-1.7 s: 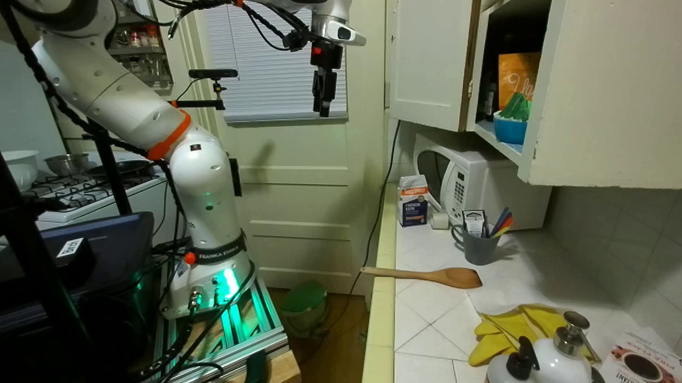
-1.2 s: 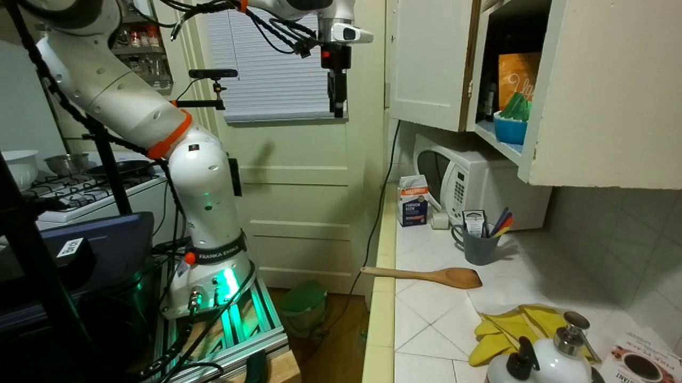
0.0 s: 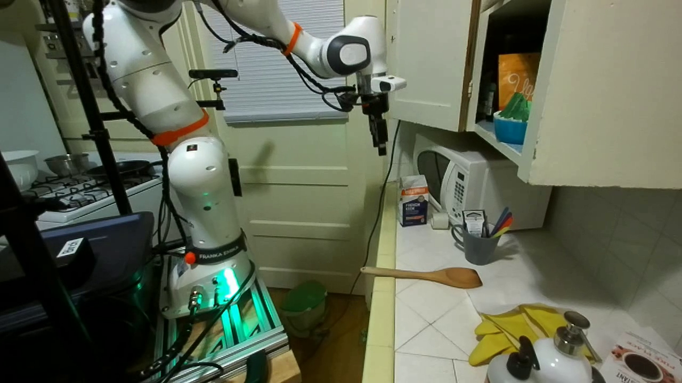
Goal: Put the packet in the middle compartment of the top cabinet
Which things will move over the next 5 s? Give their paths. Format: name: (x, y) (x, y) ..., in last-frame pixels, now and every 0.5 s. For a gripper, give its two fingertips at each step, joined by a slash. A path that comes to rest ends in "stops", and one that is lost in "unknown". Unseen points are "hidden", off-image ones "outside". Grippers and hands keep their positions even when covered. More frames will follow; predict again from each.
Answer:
white, orange and navy packet: (413, 201) (413, 201) (413, 201) (413, 201) (412, 201) (412, 200) (411, 200) (411, 201) (410, 201) (392, 206) (379, 208)
gripper: (384, 157)/(378, 149) (390, 196)/(384, 187) (401, 192)/(393, 181) (414, 199)/(407, 187) (404, 205)/(398, 195) (402, 211)/(398, 201) (405, 211)/(407, 199) (407, 211)/(410, 203) (406, 211)/(408, 204) (384, 216)/(386, 208) (364, 222)/(366, 214)

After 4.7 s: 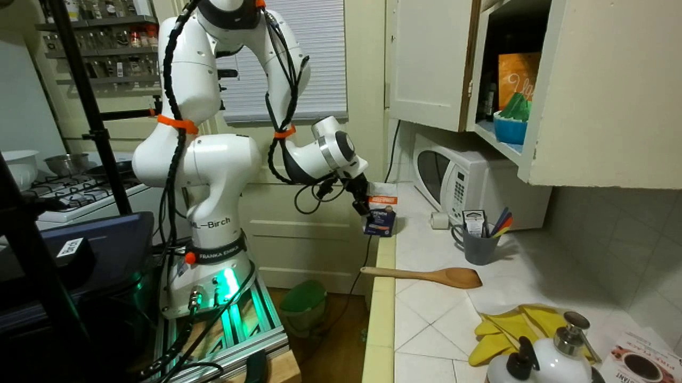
white, orange and navy packet: (380, 210) (378, 207) (376, 204) (378, 191) (390, 156) (395, 122) (397, 102) (417, 52) (434, 11) (436, 0) (437, 0)
gripper: (371, 220)/(373, 212) (367, 220)/(369, 212) (369, 211)/(370, 202) (369, 213)/(369, 205) (393, 187)/(391, 180) (387, 137)/(386, 129) (389, 132)/(390, 123) (414, 76)/(413, 69) (429, 15)/(428, 10) (431, 9)/(428, 4) (434, 5)/(428, 1)

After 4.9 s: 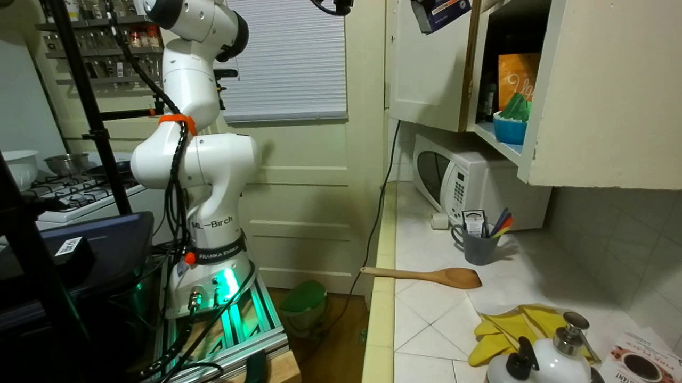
white, orange and navy packet: (436, 0) (444, 0) (458, 0) (467, 0) (467, 0) (469, 0) (469, 0) (472, 0) hidden hidden hidden
gripper: (433, 7)/(428, 3) (437, 7)/(431, 3) (457, 9)/(450, 5) (464, 9)/(456, 6) outside outside outside outside outside outside outside

